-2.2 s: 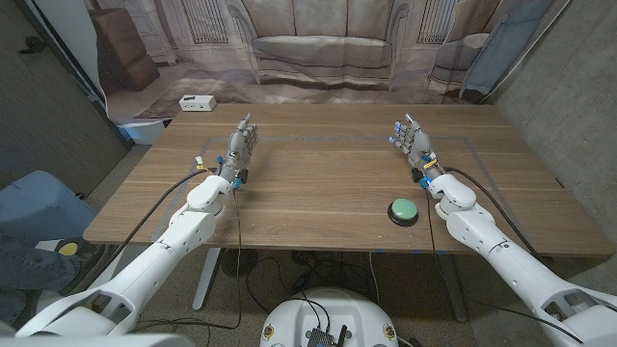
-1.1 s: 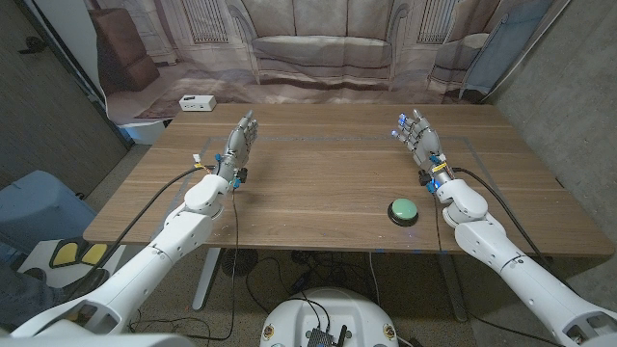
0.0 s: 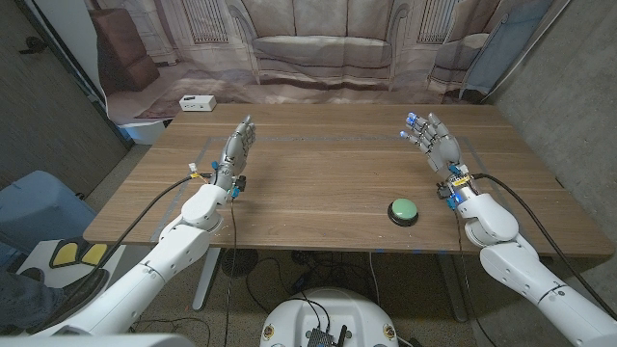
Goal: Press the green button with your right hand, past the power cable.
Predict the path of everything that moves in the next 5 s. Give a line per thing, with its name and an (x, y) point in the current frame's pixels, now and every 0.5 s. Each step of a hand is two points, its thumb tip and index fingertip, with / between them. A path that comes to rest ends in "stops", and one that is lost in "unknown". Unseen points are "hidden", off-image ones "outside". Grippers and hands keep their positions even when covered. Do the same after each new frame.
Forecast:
left robot hand: (250, 116)/(253, 124) (248, 112)/(253, 120) (251, 110)/(256, 118) (253, 110)/(258, 117) (256, 109)/(261, 117) (260, 109)/(265, 116) stops
right robot hand: (431, 114)/(412, 115) (435, 119)/(414, 117) (438, 122)/(415, 118) (441, 126)/(416, 121) (444, 132)/(419, 124) (444, 142)/(422, 129) (436, 152)/(421, 135) (425, 160)/(418, 138) (415, 168)/(414, 141) (408, 174)/(413, 144) (400, 180)/(409, 147)

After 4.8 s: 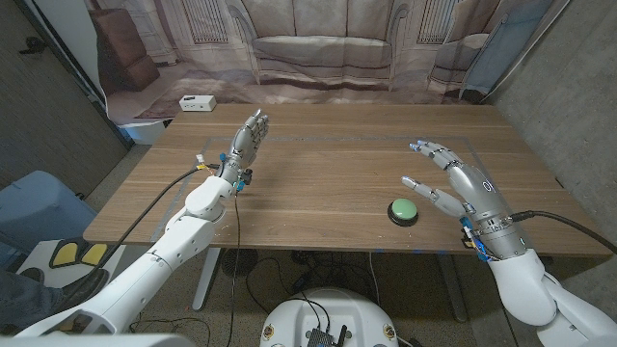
right robot hand: (402, 178)/(411, 146) (397, 183)/(407, 149) (395, 189)/(402, 157) (390, 194)/(396, 167) (388, 202)/(392, 173) (389, 208)/(392, 180) (389, 212)/(392, 186) (389, 217)/(392, 193) (389, 222)/(391, 200) (388, 226)/(390, 205) (389, 227)/(393, 206)

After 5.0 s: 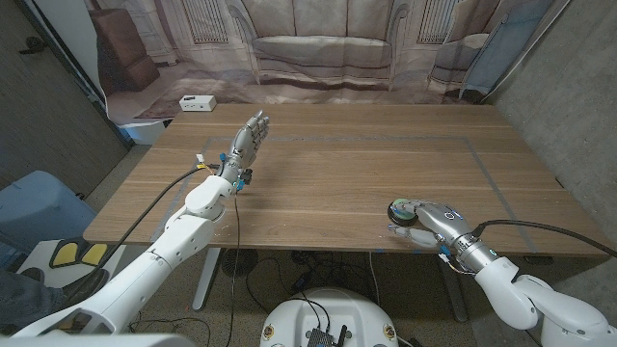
right robot hand: (389, 227)/(393, 206) (389, 227)/(394, 207) (389, 227)/(394, 206) (389, 227)/(394, 207) (389, 227)/(394, 207) (388, 226)/(394, 207) (388, 223)/(392, 204) (388, 220)/(391, 201) (388, 213)/(391, 192) (388, 201)/(392, 181) (390, 189)/(394, 170)

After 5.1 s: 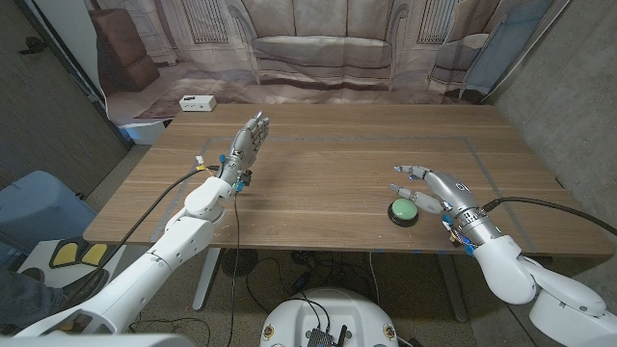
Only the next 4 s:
right robot hand: (390, 186)/(394, 168) (393, 175)/(395, 159) (394, 165)/(395, 152) (396, 156)/(395, 145) (398, 147)/(395, 139) (400, 139)/(395, 133) (400, 133)/(392, 130) (397, 128)/(388, 127) (394, 123)/(384, 125)

